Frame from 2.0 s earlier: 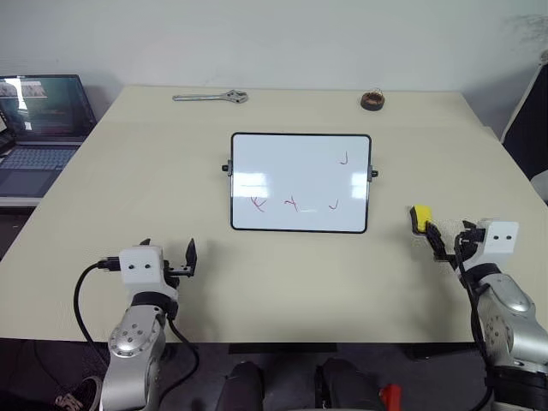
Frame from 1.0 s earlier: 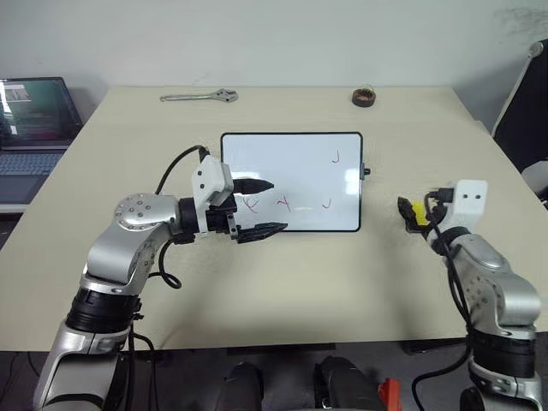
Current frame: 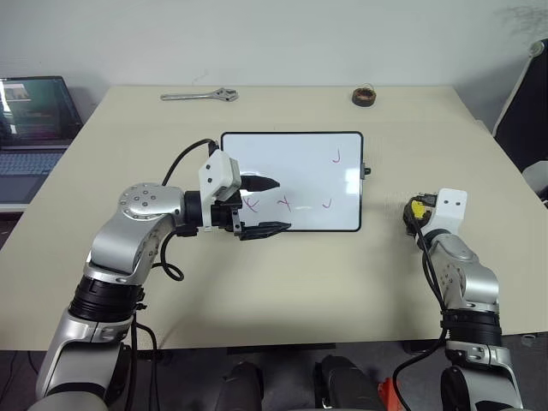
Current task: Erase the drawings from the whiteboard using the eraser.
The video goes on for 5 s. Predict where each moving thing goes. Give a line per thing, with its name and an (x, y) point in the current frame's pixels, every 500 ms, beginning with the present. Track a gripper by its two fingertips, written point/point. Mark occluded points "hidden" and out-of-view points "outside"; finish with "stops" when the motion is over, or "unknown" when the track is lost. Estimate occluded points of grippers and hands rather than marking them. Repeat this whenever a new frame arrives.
yellow and black eraser: (415, 215) (398, 197) (359, 170) (345, 158) (342, 161) (346, 168) (363, 220) (373, 239) (360, 214) (333, 213) (341, 206)
left gripper: (280, 184)/(291, 224) (252, 178)/(273, 212) (245, 168)/(269, 200) (254, 166)/(277, 198) (255, 165)/(279, 197) (212, 182)/(241, 207) (214, 207)/(240, 234) (226, 197)/(251, 226) (232, 207)/(255, 236) (237, 215)/(258, 246) (236, 217)/(258, 248)
right gripper: (405, 208)/(424, 205) (386, 190)/(407, 189) (346, 167)/(367, 163) (335, 157)/(353, 150) (331, 161)/(349, 154) (333, 166)/(354, 160) (344, 219)/(365, 209) (353, 239)/(374, 227) (343, 214)/(363, 202) (324, 215)/(339, 203) (333, 209)/(347, 197)

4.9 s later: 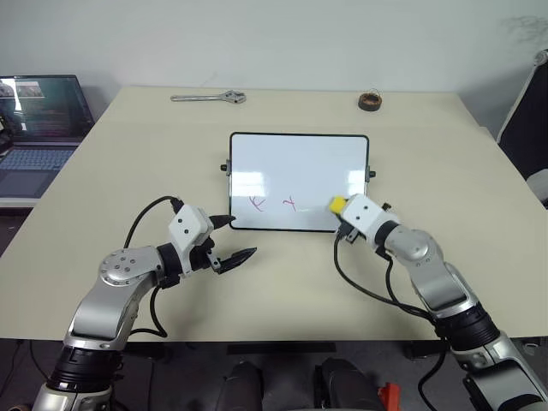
yellow and black eraser: (342, 209) (339, 200) (334, 217) (327, 237) (319, 219) (287, 199) (298, 197) (302, 196) (317, 219) (310, 238) (273, 200)
left gripper: (236, 218)/(258, 248) (231, 217)/(253, 247) (204, 223)/(230, 247) (185, 228)/(214, 247) (186, 226)/(215, 247) (197, 223)/(224, 246) (197, 224)/(223, 247) (196, 224)/(221, 248) (175, 220)/(204, 239) (163, 222)/(196, 239) (169, 214)/(202, 232)
right gripper: (333, 212)/(347, 199) (329, 203)/(344, 192) (318, 221)/(335, 208) (308, 241)/(325, 225) (303, 222)/(320, 207) (280, 205)/(289, 190) (291, 203)/(301, 188) (295, 202)/(305, 188) (300, 225)/(314, 209) (290, 244)/(305, 227) (259, 205)/(272, 190)

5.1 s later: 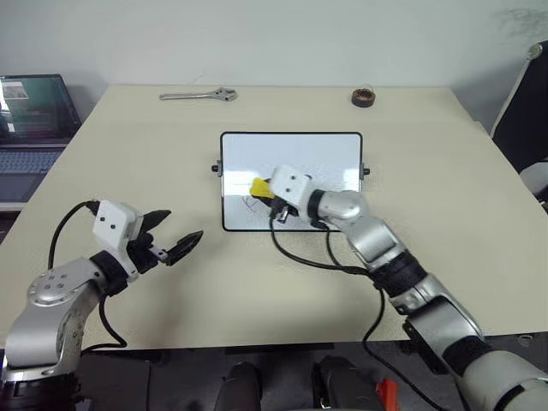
yellow and black eraser: (265, 190) (253, 207) (248, 217) (256, 210) (268, 189) (285, 188) (343, 204) (402, 220) (420, 217) (425, 219) (429, 223)
left gripper: (171, 212)/(204, 230) (180, 215)/(209, 236) (182, 216)/(211, 238) (188, 218)/(215, 241) (189, 222)/(215, 244) (203, 222)/(227, 246) (269, 212)/(285, 244) (336, 202)/(344, 241) (347, 199)/(355, 239) (244, 216)/(269, 238) (174, 232)/(211, 241)
right gripper: (253, 195)/(265, 180) (248, 215)/(251, 199) (244, 224)/(246, 208) (252, 218)/(253, 201) (262, 196)/(265, 180) (277, 194)/(283, 180) (333, 205)/(346, 196) (389, 215)/(409, 212) (403, 204)/(434, 204) (397, 225)/(432, 219) (405, 234)/(444, 224)

